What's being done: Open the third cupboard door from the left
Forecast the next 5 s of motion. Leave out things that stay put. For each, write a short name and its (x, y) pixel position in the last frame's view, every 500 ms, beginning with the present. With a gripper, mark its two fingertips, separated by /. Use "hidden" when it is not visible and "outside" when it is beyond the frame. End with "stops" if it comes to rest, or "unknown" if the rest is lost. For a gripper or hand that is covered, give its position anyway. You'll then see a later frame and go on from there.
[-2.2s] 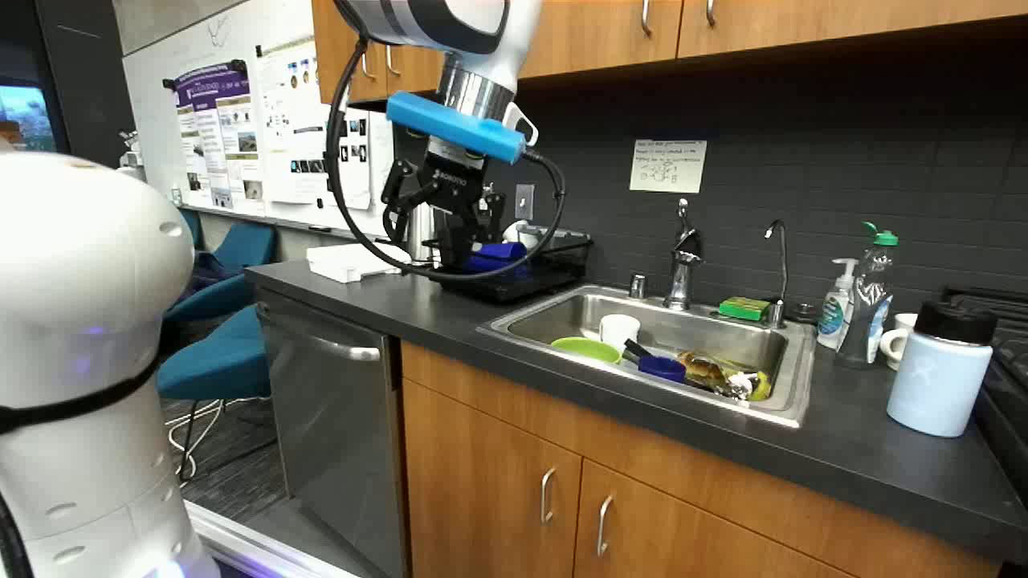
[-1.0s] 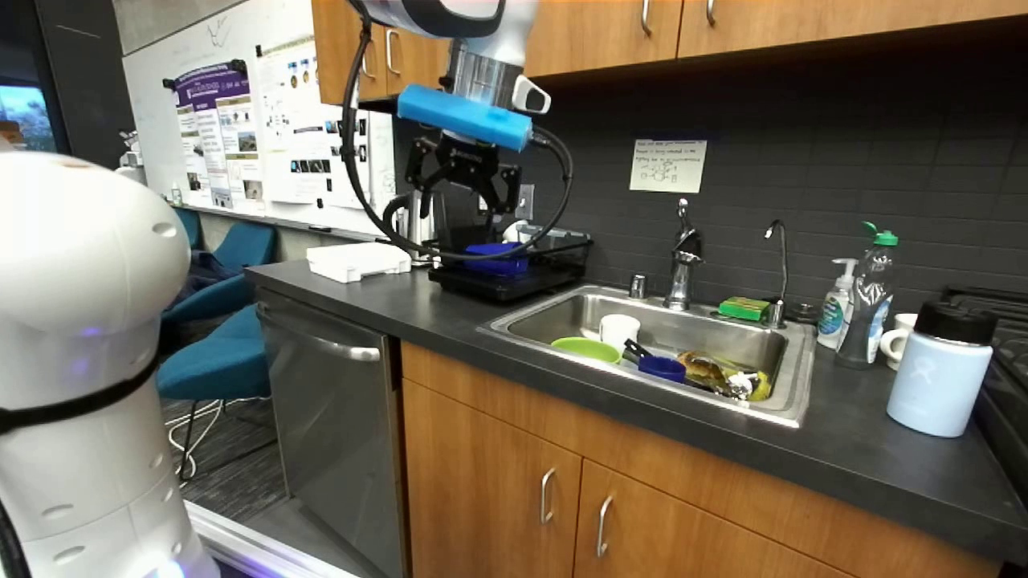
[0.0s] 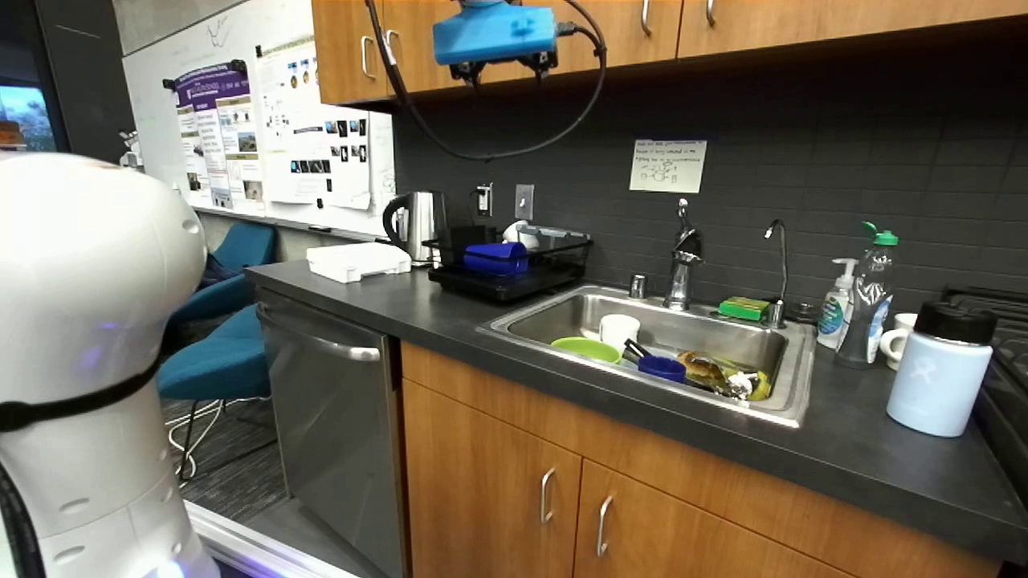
gripper: (540, 94)/(485, 100) (538, 17)/(486, 27) outside outside/(514, 3) outside/(509, 6) (570, 29)/(522, 36) (603, 10)/(554, 20) outside/(566, 6) outside outside/(601, 0) outside/(610, 2)

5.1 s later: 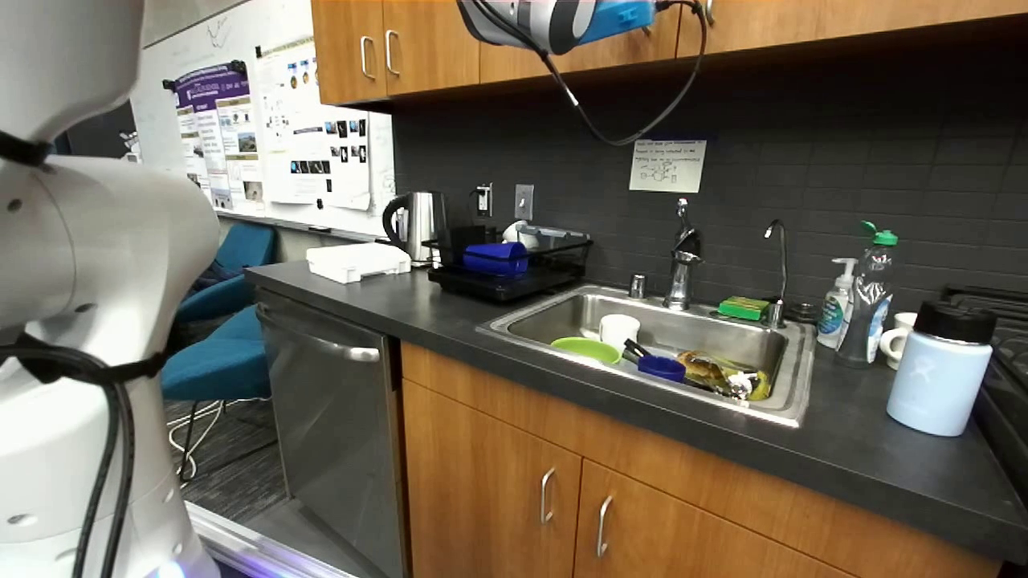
wooden cupboard door: (580, 35) (580, 35) (580, 35) (579, 35) (574, 35) (569, 35) (560, 35) (541, 32) (503, 32) (465, 32) (457, 32)
gripper: outside/(612, 3) outside/(628, 5) outside outside outside outside outside outside outside outside outside

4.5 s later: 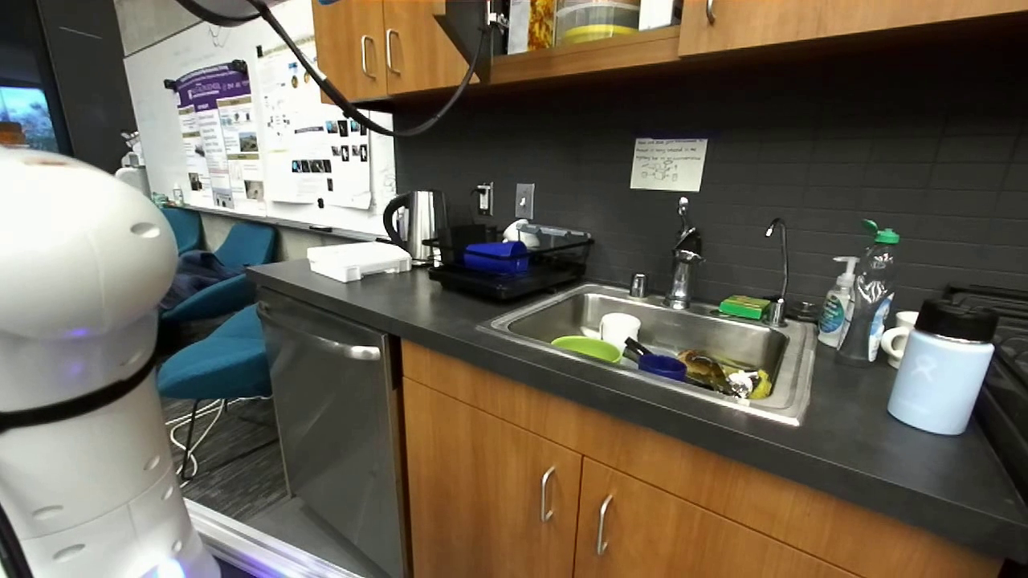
wooden cupboard door: (466, 32) (457, 32) (448, 32) (439, 32) (437, 32) (429, 32) (424, 32) stops

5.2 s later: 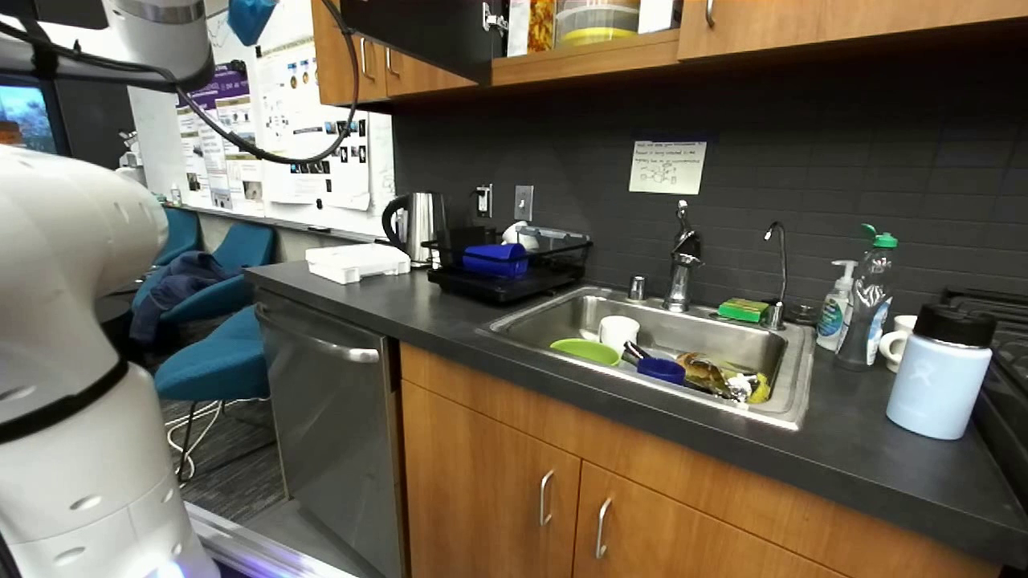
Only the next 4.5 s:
wooden cupboard door: (421, 32) (415, 32) (403, 33) stops
gripper: outside outside outside/(242, 14) outside outside outside outside outside outside (732, 12)/(650, 41)

